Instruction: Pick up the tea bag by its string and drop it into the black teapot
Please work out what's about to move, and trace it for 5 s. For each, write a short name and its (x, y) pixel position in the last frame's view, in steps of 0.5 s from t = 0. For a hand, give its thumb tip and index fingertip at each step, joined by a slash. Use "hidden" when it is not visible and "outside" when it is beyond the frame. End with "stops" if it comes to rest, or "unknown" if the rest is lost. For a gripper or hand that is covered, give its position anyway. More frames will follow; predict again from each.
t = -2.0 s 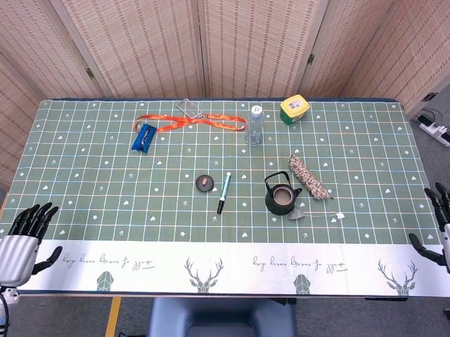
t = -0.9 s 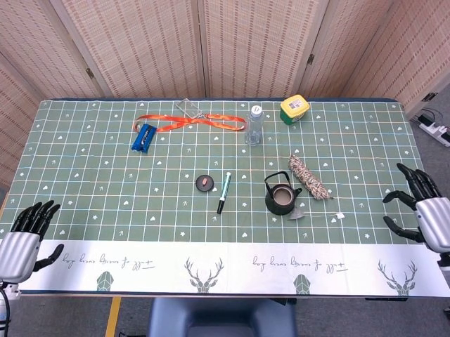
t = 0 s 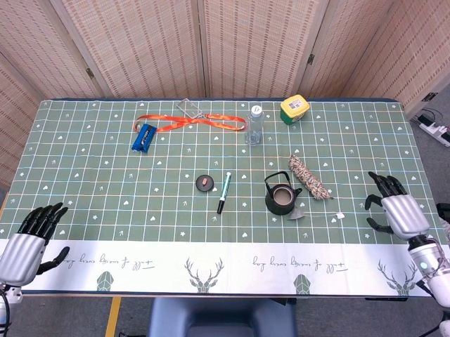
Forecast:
tea bag with string and tag: (297, 214) (297, 214) (297, 214) (297, 214) (297, 214) (297, 214) (297, 214) (297, 214) (297, 214) (299, 214) (333, 209)
right robot hand: (368, 219)/(366, 209) (361, 220)/(361, 211) (355, 220)/(354, 212) (351, 219)/(349, 211) (347, 220)/(344, 210) (343, 220)/(339, 211) (341, 220)/(338, 211) (341, 220)/(339, 213) (343, 221)/(342, 216) (345, 213)/(345, 209) (348, 193)/(348, 187)

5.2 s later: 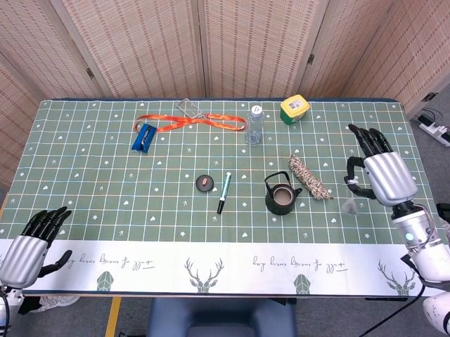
tea bag with string and tag: (349, 206) (307, 186) (278, 189) (312, 198) (268, 189) (274, 198) (294, 194) (286, 190) (281, 189) (282, 195) (283, 195)
left robot hand: (70, 251)/(71, 211) (68, 249)/(67, 209) (66, 248)/(65, 207) (64, 248)/(61, 206) stops
right robot hand: (349, 185)/(349, 179) (326, 168)/(327, 163) (311, 171)/(312, 166) (304, 173)/(305, 168) (301, 175)/(302, 169) (302, 176)/(303, 170) (305, 173)/(306, 168) (295, 170)/(296, 165) (291, 173)/(291, 168) (298, 185)/(298, 179) (316, 204)/(309, 186)

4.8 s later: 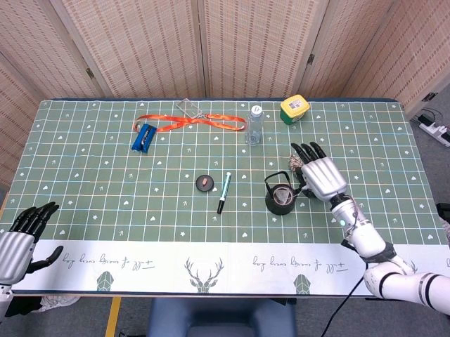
right robot hand: (303, 191)/(303, 185) (336, 223)/(318, 187) (340, 230)/(321, 188) (329, 218)/(309, 177) (330, 222)/(308, 183) (316, 220)/(300, 187) (312, 220)/(294, 191) (306, 218)/(290, 194) (300, 218)/(285, 194) (294, 219)/(283, 198) (340, 229)/(338, 200)

